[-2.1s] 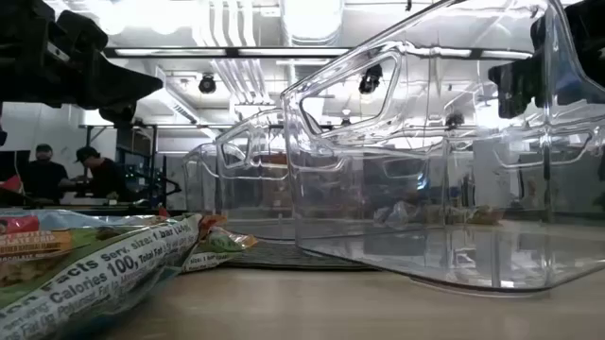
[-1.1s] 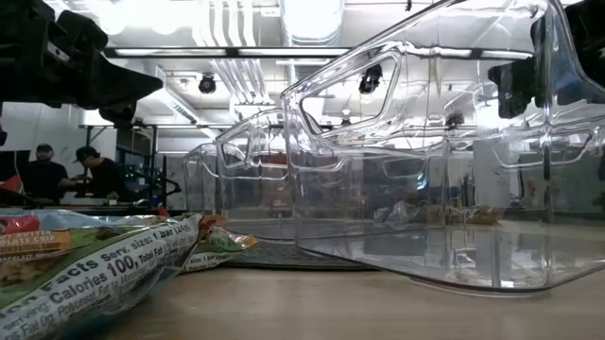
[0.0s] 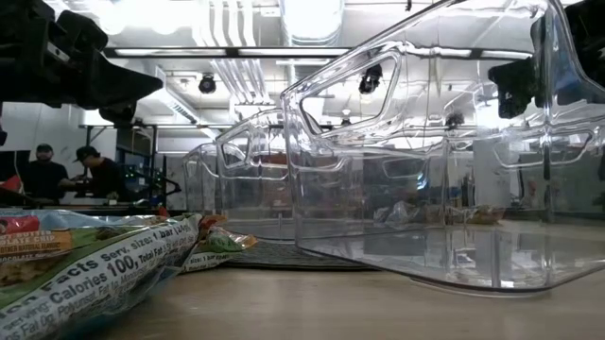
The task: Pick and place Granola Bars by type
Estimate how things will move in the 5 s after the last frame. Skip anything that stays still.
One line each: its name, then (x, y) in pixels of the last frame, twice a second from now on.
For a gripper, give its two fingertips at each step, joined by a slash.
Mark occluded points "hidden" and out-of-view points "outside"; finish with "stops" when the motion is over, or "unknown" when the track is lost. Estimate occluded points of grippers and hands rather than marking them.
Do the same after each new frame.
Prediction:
robot's left gripper: (162, 95)/(162, 95) (162, 95)/(162, 95) (162, 94)/(162, 94) (165, 76)/(165, 76) outside outside outside outside outside outside outside
robot's right gripper: (488, 74)/(488, 74) (488, 74)/(488, 74) (488, 73)/(488, 73) (487, 51)/(487, 51) outside outside outside outside outside outside outside

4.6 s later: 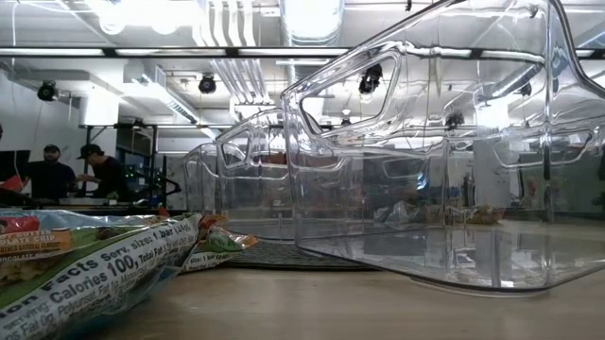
robot's right gripper: outside outside outside outside (464, 17)/(464, 17) (449, 33)/(462, 37) (439, 56)/(459, 58) (465, 101)/(486, 99) (466, 151)/(485, 149) (470, 183)/(491, 182) (472, 201)/(490, 199)

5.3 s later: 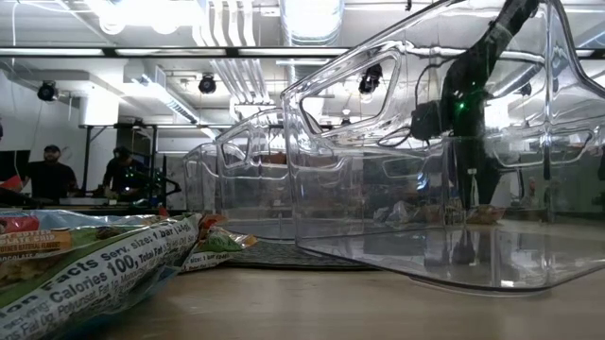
granola bar in red and brown wrapper: (480, 214) (480, 214) (480, 214) (480, 214) (480, 214) (481, 214) (481, 213) (474, 203) (436, 153) (398, 103) (340, 101)
robot's right gripper: (467, 211)/(485, 209) (456, 195)/(474, 194) (456, 194)/(474, 193) (447, 204)/(464, 203) (463, 214)/(481, 212) (466, 215)/(479, 214) (468, 215)/(475, 215) (470, 214)/(473, 213) (441, 174)/(443, 174) (385, 100)/(386, 102) (320, 102)/(322, 103)

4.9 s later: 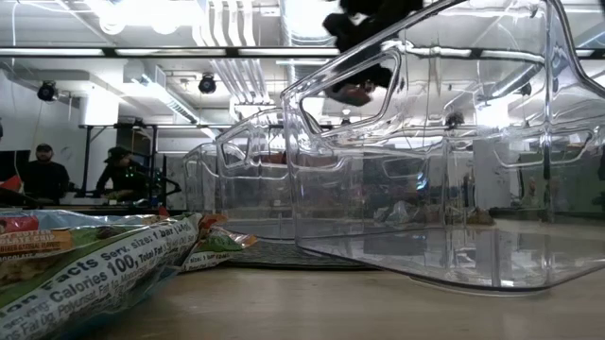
granola bar in red and brown wrapper: (347, 94) (313, 127) (317, 207) stops
robot's right gripper: (333, 94)/(335, 96) (300, 133)/(302, 134) (301, 134)/(308, 138) (300, 86)/(307, 92) outside outside outside outside stops

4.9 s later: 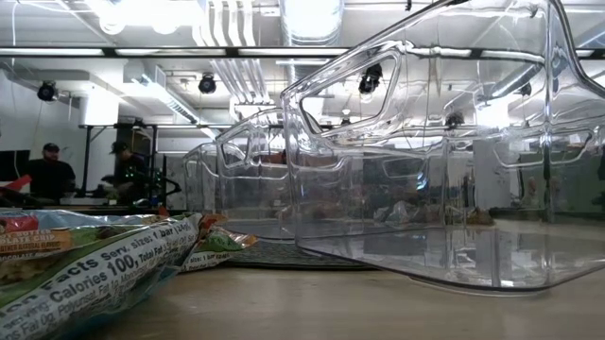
robot's left gripper: outside (159, 30)/(171, 4) (131, 69)/(151, 53) (87, 105)/(103, 91) (88, 165)/(107, 154) (110, 165)/(133, 148) (83, 165)/(122, 130) (75, 174)/(115, 152) (71, 212)/(111, 202) (80, 233)/(125, 222) (79, 249)/(110, 243)

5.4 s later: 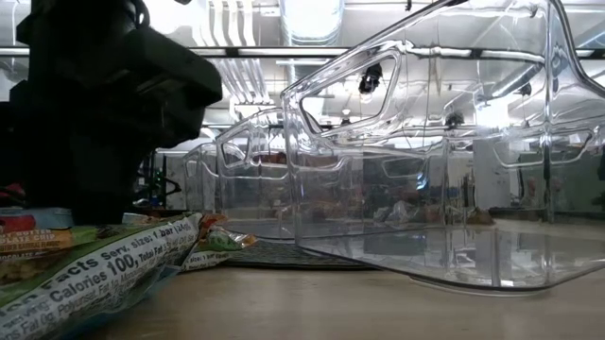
granola bar in light blue wrapper: (69, 233) (76, 181) (150, 149) (225, 118) (257, 121) (265, 182) (269, 216) stops
robot's left gripper: (90, 239)/(107, 235) (107, 190)/(120, 184) (195, 47)/(202, 42) (247, 93)/(251, 93) (263, 114)/(267, 112) (251, 136)/(262, 133) (277, 74)/(282, 69) outside outside outside outside
robot's right gripper: outside outside outside outside outside outside outside outside outside (407, 40)/(419, 45) (397, 93)/(417, 96)

